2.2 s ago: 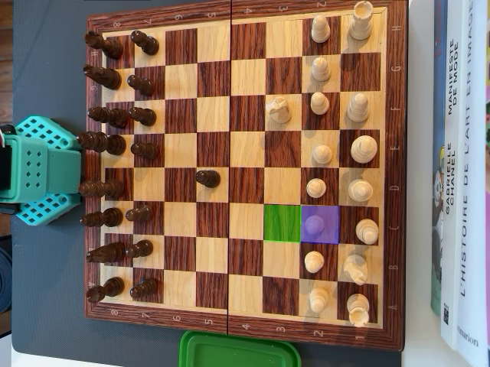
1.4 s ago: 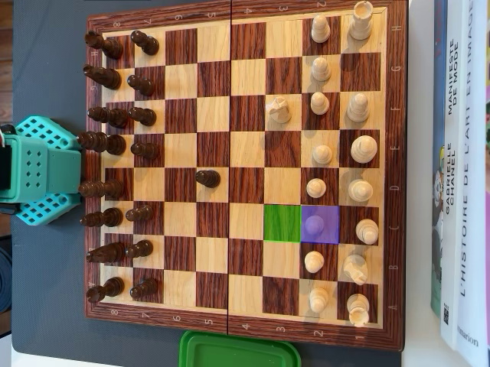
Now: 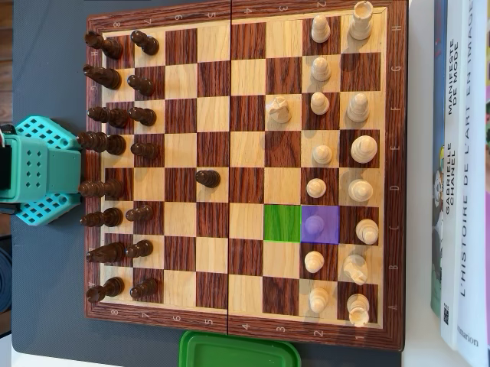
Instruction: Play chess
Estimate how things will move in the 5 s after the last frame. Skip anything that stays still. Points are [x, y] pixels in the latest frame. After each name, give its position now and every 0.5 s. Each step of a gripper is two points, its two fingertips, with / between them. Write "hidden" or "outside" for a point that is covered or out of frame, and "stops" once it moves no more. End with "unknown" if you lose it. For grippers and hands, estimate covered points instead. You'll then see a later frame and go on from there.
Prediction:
gripper: outside outside outside outside [142, 162]/[142, 198] [181, 182]/[182, 213] [241, 187]/[242, 215] [288, 191]/[290, 218] [304, 193]/[306, 220] [303, 203]/[304, 230] [303, 204]/[304, 231]

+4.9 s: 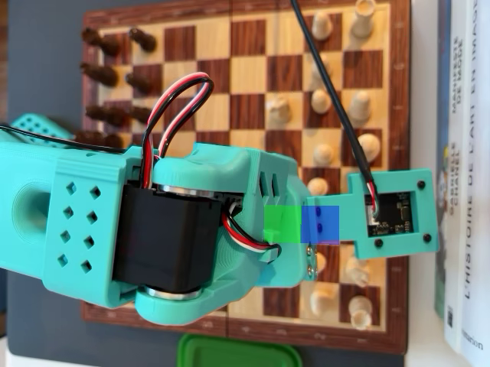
gripper: [303, 204]/[304, 231] [302, 204]/[302, 230] [308, 210]/[308, 222] [309, 211]/[309, 223] [311, 215]/[311, 227] [311, 217]/[311, 228] [310, 217]/[310, 219] [313, 219]/[313, 221] [280, 215]/[280, 217] [264, 215]/[264, 218] [267, 217]/[267, 219]

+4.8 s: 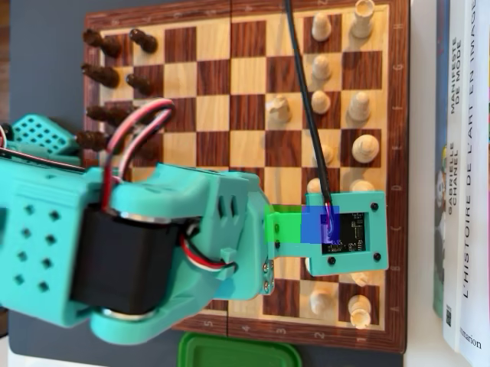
gripper: [267, 216]/[267, 218] [276, 219]/[276, 221] [272, 217]/[272, 219] [272, 216]/[272, 218] [272, 215]/[272, 219] [271, 214]/[270, 233] [270, 213]/[270, 233] [269, 215]/[268, 238] [251, 218]/[250, 242] [225, 211]/[225, 211] [131, 163]/[131, 163]

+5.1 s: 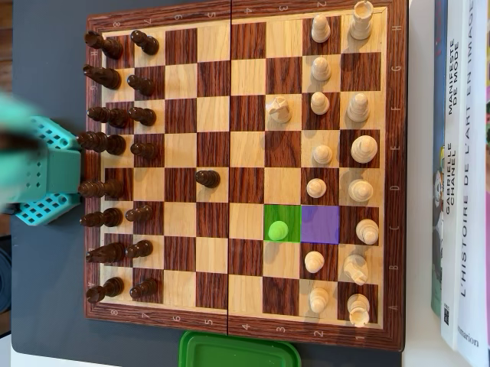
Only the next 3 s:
gripper: [65, 138]/[65, 138] outside outside outside outside stops

